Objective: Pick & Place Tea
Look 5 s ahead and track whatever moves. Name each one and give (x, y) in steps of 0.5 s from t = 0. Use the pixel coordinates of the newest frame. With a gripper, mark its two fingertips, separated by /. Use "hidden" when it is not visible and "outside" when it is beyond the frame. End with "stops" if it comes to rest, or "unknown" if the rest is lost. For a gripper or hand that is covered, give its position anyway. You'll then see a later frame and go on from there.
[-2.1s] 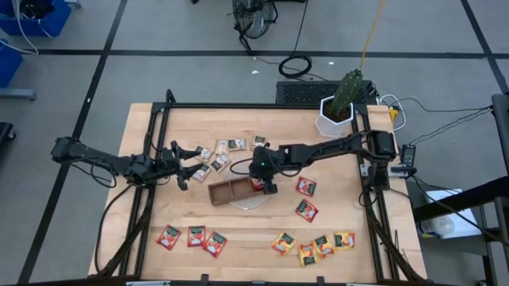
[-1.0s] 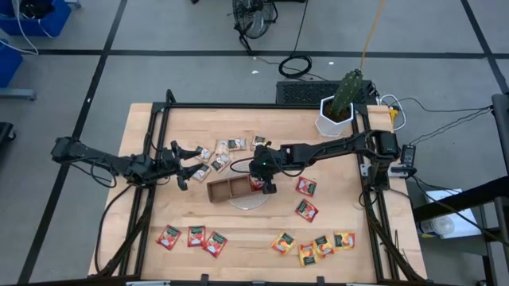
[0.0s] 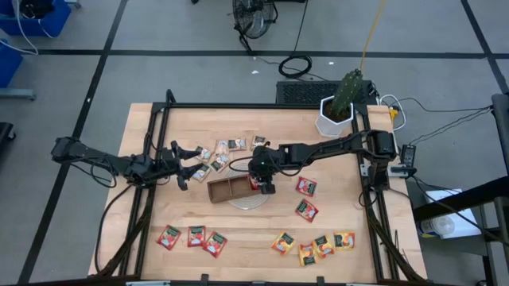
robot's right gripper: (253, 178)/(252, 175) (252, 174)/(252, 174) (251, 170)/(251, 170) (252, 175)/(252, 175) (253, 169)/(253, 169) (253, 169)/(254, 161) (258, 182)/(258, 180) (261, 185)/(261, 185) (261, 189)/(261, 189) (261, 189)/(261, 189) (262, 180)/(262, 180)

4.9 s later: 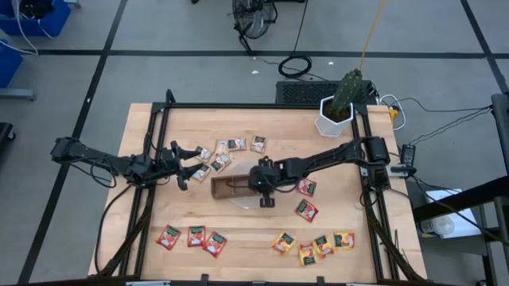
robot's right gripper: (262, 184)/(262, 184) (260, 179)/(260, 179) (258, 175)/(258, 175) (256, 180)/(256, 179) (255, 186)/(255, 179) (253, 183)/(253, 177) (256, 172)/(256, 166) (261, 175)/(262, 168) (264, 171)/(264, 166) (263, 170)/(263, 169) (266, 170)/(266, 170)

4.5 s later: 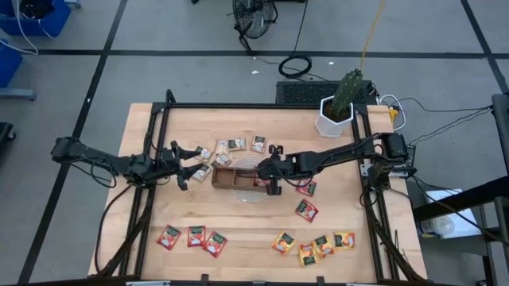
robot's right gripper: (263, 170)/(263, 169) (266, 170)/(266, 170) (267, 181)/(267, 180) (267, 185)/(267, 178) (267, 184)/(268, 175) (266, 179)/(266, 179) (267, 186)/(267, 186) (266, 189)/(266, 189) (265, 184)/(265, 184) stops

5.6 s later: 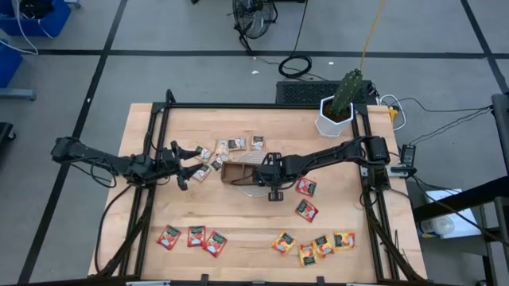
red tea packet: (306, 187) (306, 187) (306, 187) (306, 187) (306, 187) hidden hidden hidden hidden hidden (274, 170)
robot's right gripper: (269, 177)/(269, 177) (269, 173)/(269, 173) (268, 173)/(268, 173) (267, 177)/(267, 177) (272, 176)/(272, 176) (304, 183)/(304, 182) (304, 195)/(309, 182) (300, 190)/(304, 178) (304, 189)/(306, 185) (298, 180)/(298, 180) (275, 174)/(275, 174)

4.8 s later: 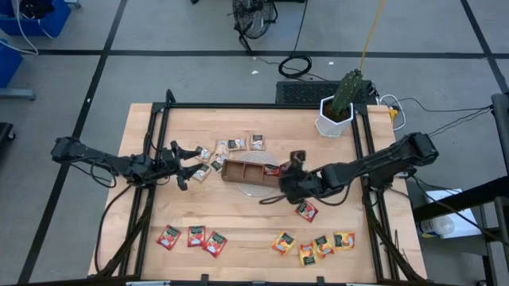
red tea packet: (286, 168) (272, 172) (271, 173) (270, 173) (270, 172) hidden hidden hidden (277, 170) (277, 170) hidden
robot's right gripper: (283, 171)/(283, 171) (273, 177)/(273, 177) (273, 175)/(273, 174) (271, 173)/(268, 170) (268, 181)/(267, 180) (270, 182)/(270, 182) (273, 184)/(273, 184) (276, 177)/(276, 177) (274, 172)/(274, 172) (272, 172)/(272, 172) (280, 175)/(280, 175)

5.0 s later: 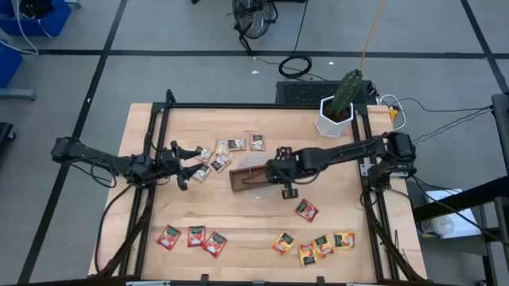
robot's right gripper: (280, 175)/(280, 175) (281, 180)/(281, 180) (279, 174)/(279, 174) (278, 175)/(278, 175) (276, 173)/(276, 173) (291, 206)/(292, 203) (277, 243)/(272, 227) (314, 215)/(319, 204) (306, 217)/(312, 208) (314, 210)/(317, 206) (304, 195)/(304, 195)

